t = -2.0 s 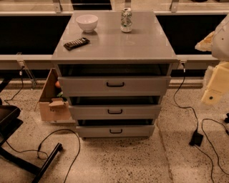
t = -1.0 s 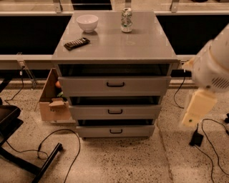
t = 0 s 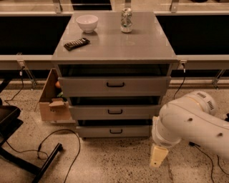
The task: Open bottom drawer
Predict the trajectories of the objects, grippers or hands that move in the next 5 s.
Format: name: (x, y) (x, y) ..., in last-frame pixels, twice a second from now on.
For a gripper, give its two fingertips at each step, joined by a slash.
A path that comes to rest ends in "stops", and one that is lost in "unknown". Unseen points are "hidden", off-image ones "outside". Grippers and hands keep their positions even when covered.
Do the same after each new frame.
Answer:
robot gripper with yellow fingers: (154, 168)/(153, 159) (152, 169)/(150, 161) (151, 170)/(150, 162) (143, 167)/(143, 160) (137, 163)/(137, 157) (136, 158)/(136, 152) (136, 155)/(135, 150) (132, 158)/(132, 153) (130, 159)/(130, 153) (131, 153)/(130, 148) (131, 149)/(130, 144)

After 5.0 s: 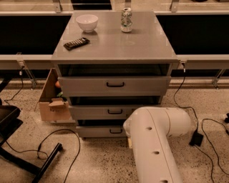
robot gripper with yellow fingers: (131, 149)/(130, 144) (131, 143)/(131, 139) (131, 137)/(130, 134) (131, 133)/(130, 129) (132, 132)/(131, 128) (132, 135)/(131, 131) (132, 135)/(131, 132) (132, 135)/(131, 132) (132, 141)/(132, 137) (132, 148)/(132, 143) (131, 155)/(131, 150)

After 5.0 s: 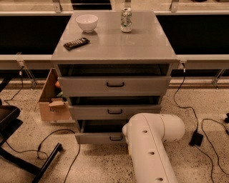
gray drawer with black handle: (116, 133) (116, 134) (116, 138) stops

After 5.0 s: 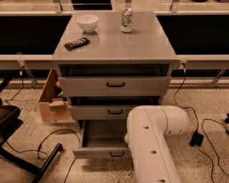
gray drawer with black handle: (116, 139) (116, 140) (116, 140) (116, 140) (116, 140) (116, 140) (116, 140) (116, 140) (116, 142) (116, 143) (116, 145)
robot gripper with yellow fingers: (133, 153)/(133, 149) (134, 154)/(133, 149) (134, 154)/(133, 150) (134, 154)/(134, 150) (135, 155)/(134, 150) (135, 156)/(134, 152) (135, 159)/(134, 155) (134, 167)/(134, 161) (134, 170)/(133, 165) (134, 170)/(133, 165) (134, 165)/(133, 161)

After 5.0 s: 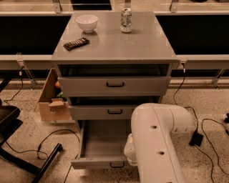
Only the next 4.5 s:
robot gripper with yellow fingers: (134, 165)/(133, 161) (134, 165)/(133, 160) (134, 165)/(133, 160) (133, 164)/(133, 160) (133, 164)/(132, 160) (133, 168)/(132, 163) (133, 175)/(132, 170) (135, 177)/(134, 171) (141, 170)/(140, 164) (147, 164)/(146, 157)

